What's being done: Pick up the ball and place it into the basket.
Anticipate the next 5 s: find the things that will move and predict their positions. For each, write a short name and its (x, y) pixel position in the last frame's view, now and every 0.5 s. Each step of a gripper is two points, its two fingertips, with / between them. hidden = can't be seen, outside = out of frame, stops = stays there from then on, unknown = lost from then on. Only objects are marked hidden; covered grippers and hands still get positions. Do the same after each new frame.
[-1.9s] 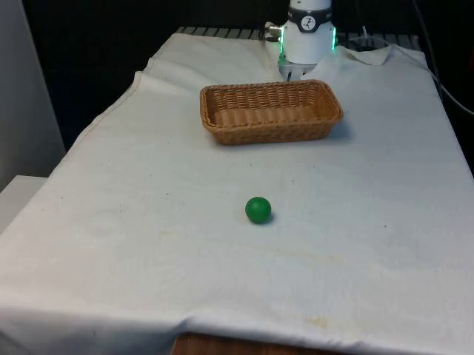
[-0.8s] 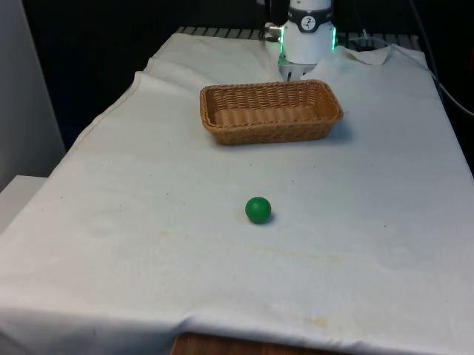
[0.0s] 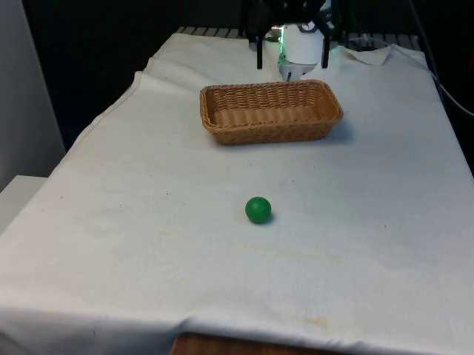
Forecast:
green ball: (258, 210) (258, 210) (258, 210) (258, 210) (258, 210) (258, 210) (258, 210) (257, 210) (256, 203) (257, 164) (253, 138)
gripper: (259, 67)/(324, 67) (241, 107)/(304, 109) (228, 139)/(288, 141) (215, 171)/(273, 172) (222, 191)/(277, 190) (228, 209)/(282, 206) (230, 214)/(284, 210) (243, 218)/(272, 217) (241, 211)/(272, 209) (243, 174)/(274, 171) (239, 147)/(269, 144)

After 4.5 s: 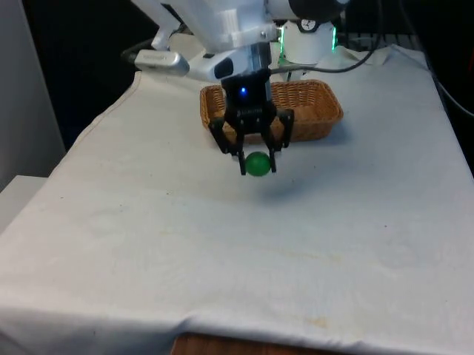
green ball: (257, 164) (253, 138) (248, 111) (237, 92) (226, 79) (228, 71) (236, 78) (244, 88) (251, 97) (264, 118) (278, 123)
gripper: (243, 174)/(274, 171) (239, 147)/(269, 144) (234, 121)/(264, 117) (223, 102)/(252, 99) (212, 89)/(241, 86) (216, 81)/(243, 78) (224, 87)/(250, 84) (232, 96)/(257, 93) (236, 100)/(263, 96) (230, 95)/(273, 90) (242, 90)/(288, 84)

